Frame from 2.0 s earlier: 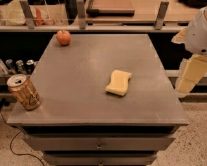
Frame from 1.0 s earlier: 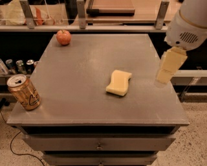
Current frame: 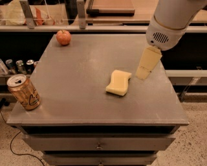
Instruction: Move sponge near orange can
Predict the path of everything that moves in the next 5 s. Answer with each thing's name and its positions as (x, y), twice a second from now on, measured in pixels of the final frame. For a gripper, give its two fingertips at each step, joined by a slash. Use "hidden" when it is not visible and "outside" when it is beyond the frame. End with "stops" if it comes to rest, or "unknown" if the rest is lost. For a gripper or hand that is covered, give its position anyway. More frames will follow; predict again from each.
yellow sponge: (119, 83) (119, 83) (119, 83) (119, 83) (119, 83) (119, 83) (119, 83) (118, 82) (118, 82) (117, 81) (115, 76)
robot gripper: (138, 81)/(157, 42) (125, 78)/(156, 47) (112, 78)/(151, 53) (103, 79)/(146, 61) (100, 80)/(147, 69) (97, 80)/(146, 76) (94, 77)/(142, 81) (94, 78)/(139, 84) (99, 80)/(134, 85) (104, 82)/(129, 87) (104, 78)/(126, 82)

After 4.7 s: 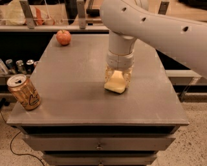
yellow sponge: (117, 80) (114, 73) (112, 66) (107, 59) (107, 59) (92, 68) (77, 76) (64, 79) (57, 77) (51, 75) (46, 72)
robot gripper: (106, 83)/(127, 87) (103, 76)/(125, 79) (100, 69)/(123, 71) (96, 64)/(118, 63) (96, 65)/(117, 62) (81, 74)/(103, 67) (66, 84)/(89, 72) (53, 88)/(76, 75) (46, 86)/(69, 73) (41, 83)/(64, 70) (36, 80)/(59, 69)

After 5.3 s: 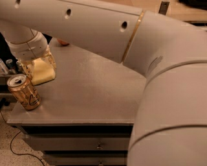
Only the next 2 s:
yellow sponge: (42, 71) (40, 68) (41, 64) (46, 79) (47, 81)
robot gripper: (31, 79)/(55, 69) (29, 75)/(54, 66) (30, 71)/(55, 63) (22, 71)/(66, 57) (16, 69)/(71, 53)

